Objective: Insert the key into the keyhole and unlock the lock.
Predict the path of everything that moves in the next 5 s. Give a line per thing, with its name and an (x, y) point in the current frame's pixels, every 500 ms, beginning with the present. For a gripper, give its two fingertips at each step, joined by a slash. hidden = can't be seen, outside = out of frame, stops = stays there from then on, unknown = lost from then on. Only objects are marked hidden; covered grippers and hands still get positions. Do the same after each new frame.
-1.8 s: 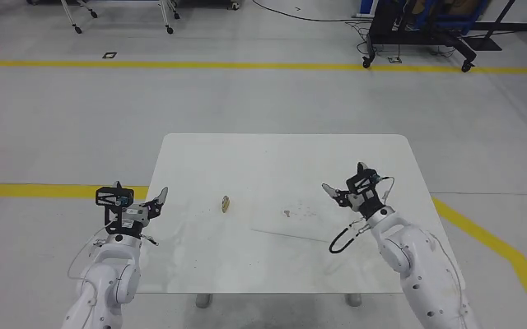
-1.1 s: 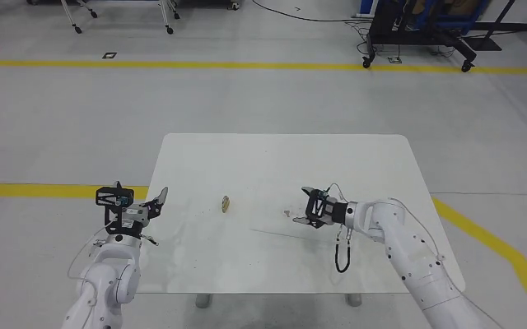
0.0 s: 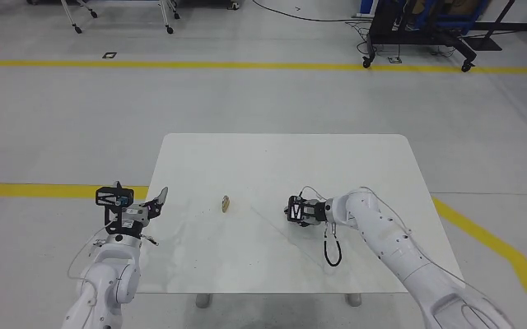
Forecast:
small metal key: (287, 212) (288, 209) (290, 206) (285, 217) (282, 222) (281, 224) (281, 220) (295, 206) (299, 197) (296, 187) (291, 176)
robot's left gripper: (119, 184)/(172, 190) (119, 184)/(172, 190) (119, 184)/(172, 190) (136, 175)/(186, 188) (197, 171)/(233, 205) (239, 177)/(263, 216) (249, 182)/(266, 222) (245, 174)/(269, 211) (240, 165)/(271, 200) (224, 161)/(253, 185) (238, 161)/(223, 170)
robot's right gripper: (286, 215)/(286, 215) (288, 209)/(288, 208) (289, 207)/(289, 207) (284, 219)/(284, 219) (282, 224)/(282, 224) (280, 225)/(280, 225) (280, 222)/(280, 221) (290, 206)/(290, 205) (296, 201)/(296, 200) (295, 188)/(295, 188) (286, 175)/(286, 175)

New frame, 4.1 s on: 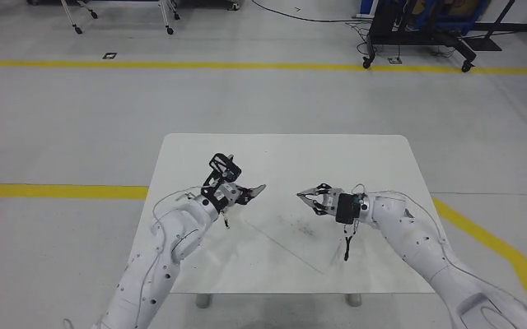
small metal key: (299, 195) (295, 185) (291, 174) (284, 172) (275, 174) (267, 176) (264, 176) (263, 175) (264, 175) (269, 185) (272, 191)
robot's left gripper: (232, 158)/(268, 190) (226, 163)/(255, 187) (239, 163)/(216, 164) (239, 166)/(226, 169) (259, 179)/(259, 189) (265, 176)/(266, 180) (264, 179)/(264, 179) (261, 177)/(261, 177) (259, 177)/(259, 177) (265, 192)/(265, 193) (268, 196)/(268, 197)
robot's right gripper: (296, 195)/(296, 195) (296, 188)/(296, 188) (288, 169)/(288, 169) (286, 172)/(286, 172) (267, 178)/(267, 178) (266, 174)/(266, 174) (263, 174)/(263, 174) (268, 179)/(268, 167) (276, 180)/(275, 164) (283, 198)/(284, 178) (277, 195)/(276, 185)

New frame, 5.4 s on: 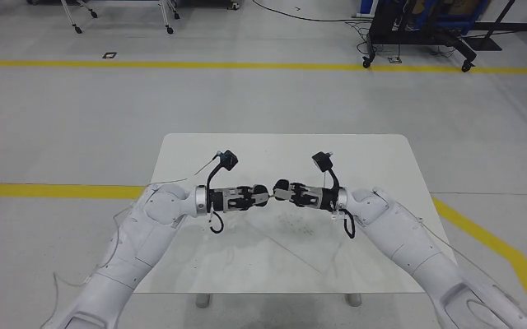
small metal key: (274, 196) (275, 195) (282, 190) (297, 179) (304, 174) (304, 174) (304, 174) (301, 173) (291, 167) stops
brass padlock: (226, 204) (226, 204) (226, 204) (226, 204) (226, 204) (226, 204) (230, 206) (237, 193) (241, 185) (247, 178) (243, 174)
robot's left gripper: (270, 197)/(270, 197) (271, 194)/(271, 194) (262, 181)/(266, 193) (225, 188)/(249, 211) (221, 196)/(240, 207) (224, 200)/(233, 205) (231, 200)/(232, 200) (237, 189)/(237, 189) (243, 178)/(243, 178) (248, 174)/(248, 174) (248, 177)/(248, 177)
robot's right gripper: (274, 193)/(273, 189) (275, 192)/(274, 192) (280, 190)/(280, 189) (304, 173)/(304, 173) (306, 172)/(306, 172) (306, 172)/(306, 172) (306, 172)/(306, 172) (306, 172)/(306, 172) (291, 164)/(291, 164) (292, 161)/(292, 161) (287, 165)/(287, 165)

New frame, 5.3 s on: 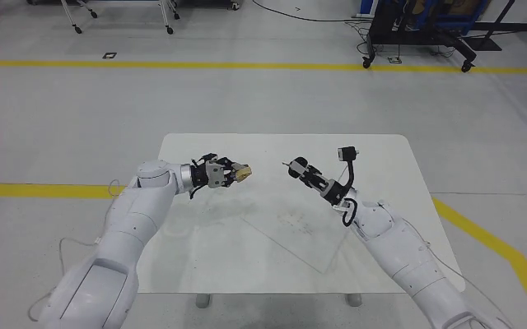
small metal key: (288, 165) (281, 167) (278, 167) (278, 167) (274, 168) (272, 169) (272, 169) (269, 169) (266, 168) stops
brass padlock: (241, 172) (245, 163) (251, 161) (256, 160) (258, 162) (259, 164) (259, 164) (260, 165) (259, 165) stops
robot's left gripper: (249, 168)/(249, 167) (251, 161)/(251, 161) (258, 154)/(258, 154) (259, 154)/(259, 154) (260, 156)/(260, 156) stops
robot's right gripper: (290, 162)/(290, 162) (281, 168)/(281, 168) (284, 159)/(284, 159) (279, 165)/(279, 165) (275, 167)/(275, 167) (273, 167)/(273, 167) (274, 166)/(274, 166) (271, 167)/(271, 167) (269, 163)/(271, 171) (271, 165)/(271, 172) (267, 170)/(267, 170)

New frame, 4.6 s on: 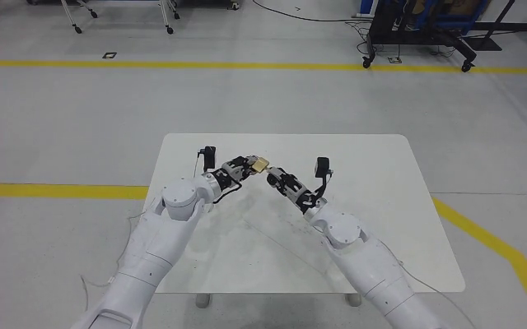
robot's right gripper: (270, 166)/(271, 171) (266, 168)/(266, 171) (271, 161)/(269, 183) (274, 169)/(260, 194) (271, 167)/(264, 179) (271, 169)/(270, 169) (272, 171)/(272, 172) (272, 171)/(267, 180) (269, 174)/(264, 183) (267, 178)/(267, 178) (270, 177)/(270, 178)

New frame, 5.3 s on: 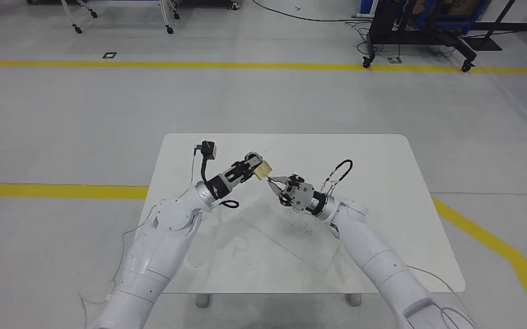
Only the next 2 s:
small metal key: (267, 177) (267, 185) (270, 195) (275, 206) (278, 213)
brass padlock: (260, 167) (263, 173) (267, 184) (272, 197) (275, 205)
robot's left gripper: (262, 157)/(262, 157) (261, 156)/(261, 155) (277, 189)/(277, 189) (266, 197)/(285, 192) (236, 166)/(264, 155)
robot's right gripper: (268, 177)/(267, 179) (320, 151)/(290, 188) (350, 144)/(314, 175) (350, 144)/(314, 175) (374, 141)/(345, 154)

